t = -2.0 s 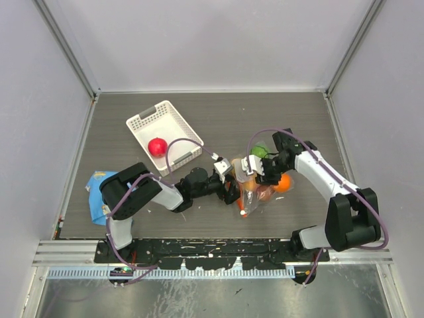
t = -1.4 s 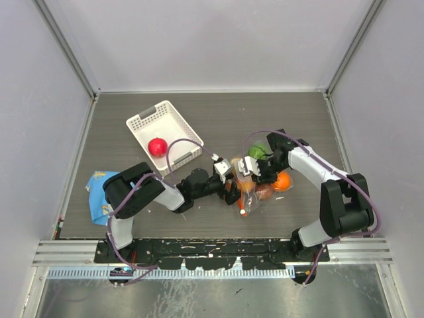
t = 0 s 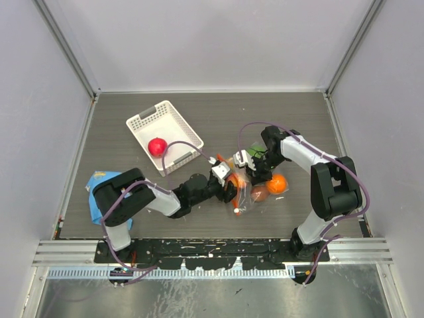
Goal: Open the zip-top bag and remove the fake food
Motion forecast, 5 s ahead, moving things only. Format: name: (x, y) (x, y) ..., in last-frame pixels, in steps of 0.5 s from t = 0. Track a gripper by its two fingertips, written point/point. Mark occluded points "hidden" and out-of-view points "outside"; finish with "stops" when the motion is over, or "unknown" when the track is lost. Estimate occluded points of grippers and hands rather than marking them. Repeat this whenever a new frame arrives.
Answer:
fake peach: (236, 182) (231, 182) (224, 183) (214, 178) (201, 167) (189, 155) (179, 147) (174, 145) (174, 149) (174, 154) (174, 155)
robot's left gripper: (232, 178)/(241, 188) (228, 180)/(237, 188) (216, 185)/(226, 191) (206, 180)/(217, 185) (193, 170)/(205, 175) (180, 157)/(192, 161) (168, 152)/(181, 153) (165, 149)/(178, 148) (157, 145)/(177, 142) (154, 141)/(175, 137) (161, 146)/(179, 142)
robot's right gripper: (251, 184)/(251, 184) (251, 184)/(251, 183) (251, 183)/(251, 183) (250, 183)/(249, 178) stops

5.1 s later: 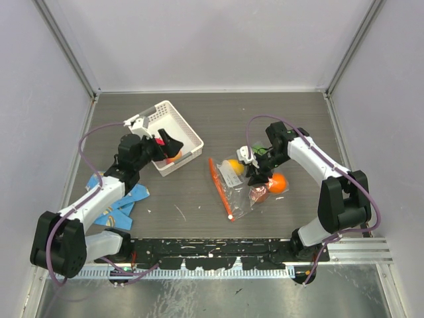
yellow fake lemon: (235, 168) (235, 168) (235, 168) (235, 168) (235, 168) (235, 168) (233, 169) (229, 173) (222, 179) (219, 183) (217, 186)
light green fake vegetable: (260, 153) (260, 153) (260, 153) (260, 153) (260, 153) (260, 153) hidden (256, 158) (254, 160) (253, 163) (252, 164)
robot's left gripper: (165, 146)/(181, 143) (179, 155)/(189, 154) (195, 169)/(202, 169) (205, 185)/(210, 186) (212, 187)/(217, 191) (216, 183)/(222, 191) (218, 178)/(225, 188) (219, 171)/(229, 186) (217, 170)/(229, 188) (217, 175)/(229, 192) (214, 179)/(226, 191)
robot's right gripper: (248, 185)/(246, 177) (248, 184)/(245, 177) (248, 184)/(245, 177) (248, 184)/(245, 177) (247, 184)/(245, 176) (247, 175)/(244, 165) (242, 164)/(238, 155) (240, 171)/(235, 163) (235, 178)/(232, 175) (230, 184)/(229, 182) (228, 187)/(227, 185)

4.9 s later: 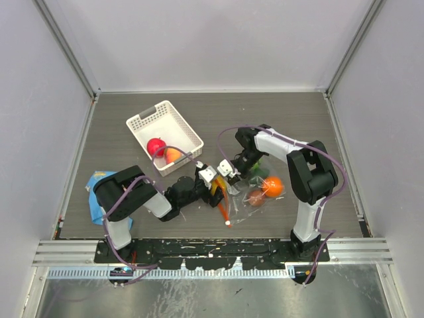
yellow fake lemon: (217, 185) (217, 186) (216, 186) (215, 187) (215, 188) (211, 189) (206, 187) (192, 170) (179, 155) (170, 146) (161, 137)
robot's left gripper: (215, 178)/(227, 192) (214, 178)/(226, 191) (213, 181)/(224, 194) (213, 183)/(224, 196) (213, 184)/(224, 197) (211, 184)/(222, 197) (202, 184)/(214, 196) (188, 170)/(203, 178) (174, 158)/(190, 160) (167, 153)/(183, 153) (158, 146)/(175, 144)
robot's right gripper: (229, 186)/(228, 185) (228, 186)/(227, 184) (236, 189)/(228, 175) (237, 201)/(229, 183) (238, 197)/(234, 190) (236, 192)/(236, 192) stops

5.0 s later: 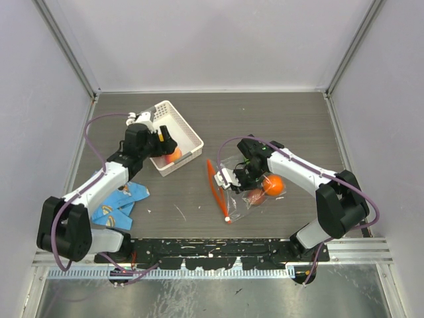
yellow fake lemon: (161, 136) (155, 124) hidden hidden (144, 134) (148, 134) (151, 126) stops
robot's left gripper: (158, 146)/(175, 144) (147, 138)/(165, 135) (140, 132)/(157, 128) (135, 129)/(152, 126) (131, 130)/(151, 127) (128, 129)/(149, 126) (131, 137)/(154, 131) (157, 150)/(176, 144) (186, 166)/(197, 167) (203, 184)/(207, 185) (208, 195)/(212, 196)
robot's right gripper: (236, 193)/(236, 193) (236, 193)/(236, 193) (237, 194)/(237, 194) (237, 194)/(237, 194) (237, 194)/(237, 194) (237, 194)/(237, 194) (237, 194)/(237, 194) (236, 194)/(236, 194) (237, 191)/(237, 191) (237, 189)/(237, 189) (246, 181)/(246, 181)

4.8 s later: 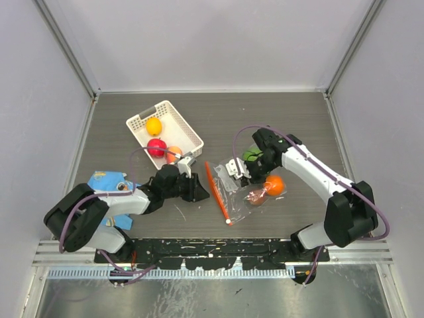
clear zip-top bag with orange zipper: (245, 185) (245, 186) (246, 186) (246, 188) (246, 191) (246, 193) stops
fake orange: (274, 185) (274, 185) (273, 184) (271, 186) (269, 188) (267, 190) (267, 191) (265, 189) (264, 188) stops
light green fake vegetable: (252, 157) (254, 158) (254, 160) (252, 164) (249, 167) (247, 171) (245, 172) (244, 172) (243, 172) stops
dark green fake avocado: hidden (257, 176) (256, 176) (252, 178) (247, 181) (244, 184) (241, 185) (240, 185) (238, 185) (236, 186) (234, 187)
robot's left gripper: (206, 193)/(209, 195) (214, 192)/(217, 193) (216, 191)/(220, 193) (220, 187)/(226, 190) (223, 186)/(232, 193) (227, 188)/(238, 197) (229, 187)/(241, 199) (229, 186)/(243, 197) (232, 186)/(242, 193) (232, 186)/(241, 191) (229, 187)/(238, 193)
robot's right gripper: (242, 185)/(242, 185) (259, 174)/(259, 170) (265, 173)/(265, 168) (265, 174)/(265, 170) (259, 178)/(259, 174) (253, 183)/(253, 181) (249, 185)/(249, 185) (247, 187)/(247, 186) (244, 189)/(244, 189) stops

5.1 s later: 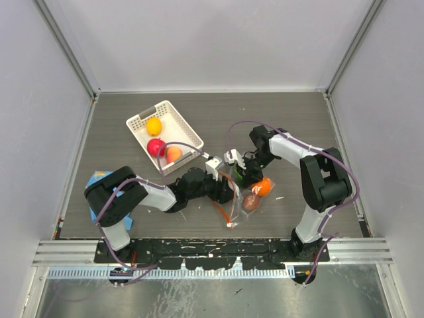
clear zip-top bag with orange zipper: (243, 193) (243, 194) (243, 194) (242, 195) (241, 195) (240, 195) (237, 194) stops
reddish-brown fake fruit: (251, 202) (251, 202) (251, 202) (251, 202) (250, 202) (250, 202) (246, 202) (245, 202) stops
dark green fake avocado: (233, 187) (233, 187) (233, 187) (232, 187) (231, 187) (231, 186) (229, 185) (227, 185) (226, 185) stops
robot's left gripper: (228, 187)/(237, 194) (227, 189)/(235, 196) (226, 189)/(235, 196) (222, 189)/(231, 197) (217, 190)/(227, 198) (219, 189)/(228, 198) (221, 186)/(232, 198) (215, 186)/(227, 200) (216, 186)/(228, 199) (214, 188)/(222, 197) (209, 189)/(219, 200)
robot's right gripper: (244, 186)/(244, 186) (244, 185)/(244, 185) (244, 185)/(244, 185) (244, 185)/(244, 185) (244, 185)/(244, 185) (239, 188)/(239, 187) (233, 190)/(233, 190) (233, 190)/(233, 190) (232, 190)/(232, 189) (234, 188)/(234, 188) (236, 187)/(236, 187)

